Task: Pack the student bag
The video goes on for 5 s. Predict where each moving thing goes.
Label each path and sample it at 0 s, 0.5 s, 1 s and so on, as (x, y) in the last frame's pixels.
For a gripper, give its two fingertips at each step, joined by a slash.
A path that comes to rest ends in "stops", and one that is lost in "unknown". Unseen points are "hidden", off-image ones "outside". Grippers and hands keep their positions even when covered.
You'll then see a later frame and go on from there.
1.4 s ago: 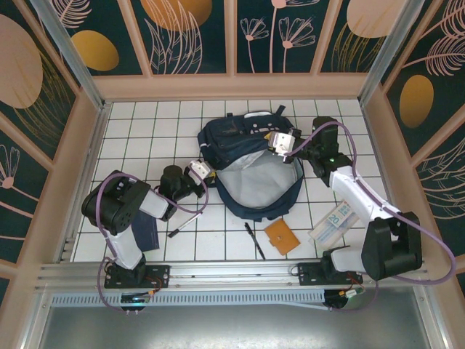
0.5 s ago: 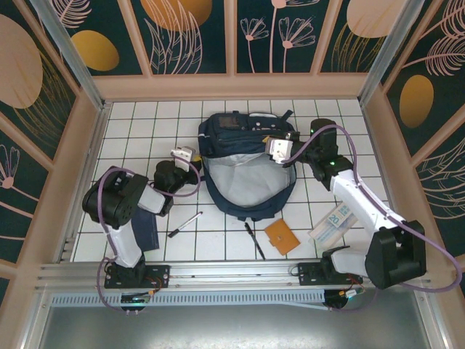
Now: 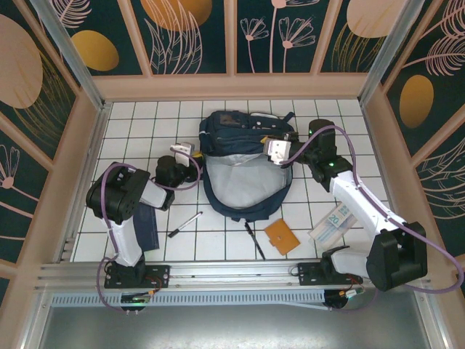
navy blue backpack: (246, 164) (245, 164) (244, 164) (244, 163) (245, 159) (244, 155) (238, 150) (231, 145) stops
robot's left gripper: (199, 154)/(201, 155) (190, 142)/(201, 149) (196, 141)/(206, 153) (216, 155)/(222, 171) (221, 157)/(226, 171) (220, 143)/(229, 154) (200, 127)/(213, 134) (211, 137)/(220, 148) (202, 154)/(212, 165) (126, 176)/(149, 166) (167, 177)/(182, 171)
robot's right gripper: (261, 145)/(261, 143) (255, 140)/(257, 135) (256, 150)/(274, 130) (260, 168)/(278, 170) (272, 168)/(291, 174) (277, 171)/(288, 175) (254, 160)/(261, 163) (265, 177)/(278, 178) (259, 223)/(274, 223) (191, 205)/(202, 204) (223, 191)/(237, 192)

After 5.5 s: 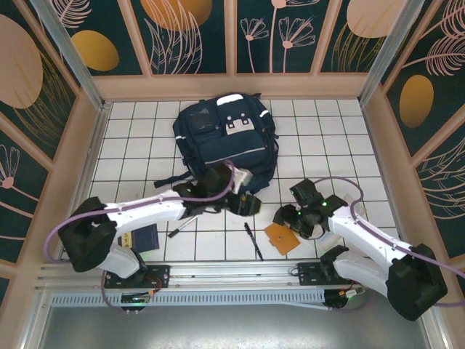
orange wallet: (282, 236) (274, 231) (281, 216) (280, 214) (277, 211) (278, 207) (287, 188) (295, 175) (294, 178) (291, 181) (289, 185)
robot's left gripper: (246, 200)/(260, 205) (259, 214)/(272, 219) (269, 210)/(281, 214) (267, 212)/(276, 214) (267, 209)/(271, 210) (266, 208)/(271, 208) (255, 149)/(270, 156) (225, 144)/(241, 156) (233, 146)/(247, 162) (240, 153)/(244, 158) (243, 141)/(253, 155)
robot's right gripper: (277, 222)/(292, 230) (282, 222)/(286, 225) (291, 208)/(297, 215) (284, 219)/(292, 227) (279, 215)/(284, 220) (281, 215)/(282, 217) (289, 189)/(289, 189) (297, 182)/(297, 182) (296, 185)/(296, 185) (293, 187)/(293, 187) (292, 192)/(292, 192)

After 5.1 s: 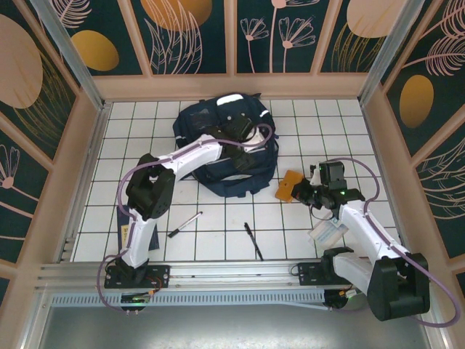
orange wallet: (289, 186) (289, 187) (287, 187) (282, 186) (278, 187) hidden hidden hidden (299, 193) stops
dark blue notebook with yellow label: (138, 227) (138, 227) (138, 227) (138, 227) (138, 227) (138, 227) (138, 227) (138, 227) (139, 225) (143, 215) (143, 213)
robot's left gripper: (237, 147)/(247, 162) (211, 153)/(222, 170) (228, 158)/(231, 164) (236, 144)/(236, 144) (244, 108)/(244, 108) (243, 118)/(243, 118) (236, 130)/(238, 131) (138, 163)/(155, 156) (124, 213)/(128, 206) (136, 202)/(137, 198) (139, 202)/(139, 201)
robot's right gripper: (292, 193)/(292, 193) (292, 193)/(292, 193) (291, 193)/(291, 193) (288, 192)/(288, 192) (282, 194)/(282, 194) (296, 195)/(297, 196) (278, 193)/(290, 198) (199, 205)/(210, 205) (155, 209)/(164, 210) stops

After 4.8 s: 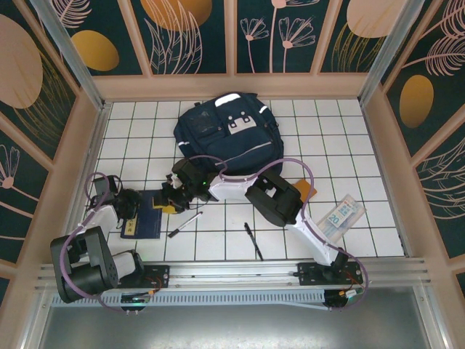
dark blue notebook with yellow label: (142, 214) (144, 212) (145, 207) (174, 184) (218, 164) (284, 151) (323, 144) (320, 149) (319, 152) (320, 155) (316, 158)
robot's left gripper: (139, 201)/(139, 199) (141, 200)/(141, 200) (144, 195)/(144, 195) (134, 194)/(140, 183) (175, 137)/(190, 135) (244, 144)/(260, 157) (245, 145)/(259, 157) (246, 145)/(263, 161) (260, 149)/(276, 166) (256, 148)/(272, 165) (262, 155)/(265, 159)
robot's right gripper: (155, 207)/(164, 211) (161, 197)/(170, 200) (158, 195)/(163, 198) (166, 197)/(167, 197) (254, 137)/(254, 137) (346, 135)/(346, 135) (338, 143)/(339, 143) (336, 149)/(336, 150) (334, 151)/(334, 151) (337, 153)/(337, 153) (337, 156)/(337, 156)

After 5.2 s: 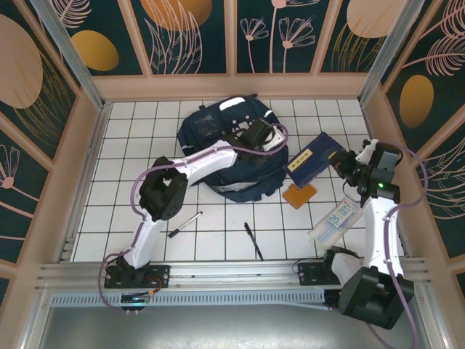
navy blue backpack: (235, 148) (242, 149) (248, 150) (248, 149) (248, 149) (245, 148) (241, 146) (238, 143) (235, 139) (233, 138) (231, 138)
dark blue notebook with yellow label: (315, 160) (289, 172) (263, 160) hidden hidden hidden hidden hidden hidden hidden hidden
robot's left gripper: (263, 150)/(263, 150) (260, 108)/(260, 108) (262, 103)/(262, 103) (263, 104)/(263, 104) (264, 106)/(264, 106) (260, 107)/(260, 107) (247, 112)/(260, 121) (182, 129)/(200, 133) (183, 157)/(197, 160) (195, 155)/(206, 169) (202, 163)/(206, 179)
robot's right gripper: (331, 157)/(331, 157) (308, 168)/(308, 168) (280, 155)/(280, 155) (260, 130)/(260, 130) (254, 126)/(254, 129) (264, 135)/(267, 146) (284, 162)/(292, 168) (249, 173)/(255, 174) (262, 152)/(267, 153) (262, 150)/(269, 152) (254, 170)/(262, 173)

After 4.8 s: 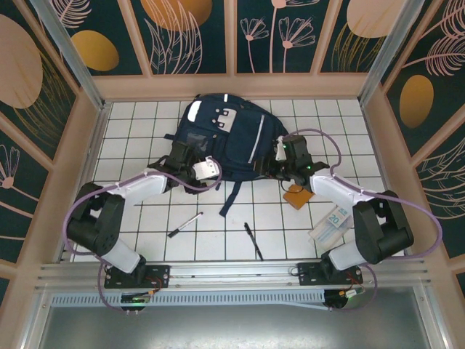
navy blue backpack: (232, 138) (231, 138) (234, 139) (235, 139) (235, 138) (233, 139) (231, 139) (226, 140) (222, 141) (218, 141) (216, 140)
robot's left gripper: (201, 167)/(206, 184) (204, 172)/(204, 173) (211, 170)/(211, 170) (213, 171)/(213, 171) (212, 169)/(212, 169) (211, 169)/(211, 169) (203, 169)/(203, 169) (180, 142)/(189, 150) (194, 164)/(204, 158) (199, 182)/(208, 172) (196, 172)/(196, 172)
robot's right gripper: (256, 167)/(264, 169) (239, 177)/(246, 180) (223, 182)/(231, 184) (225, 176)/(229, 177) (234, 176)/(234, 176) (255, 176)/(255, 176) (273, 176)/(273, 176) (254, 184)/(254, 184) (231, 187)/(231, 187) (217, 194)/(217, 194) (229, 187)/(229, 187)

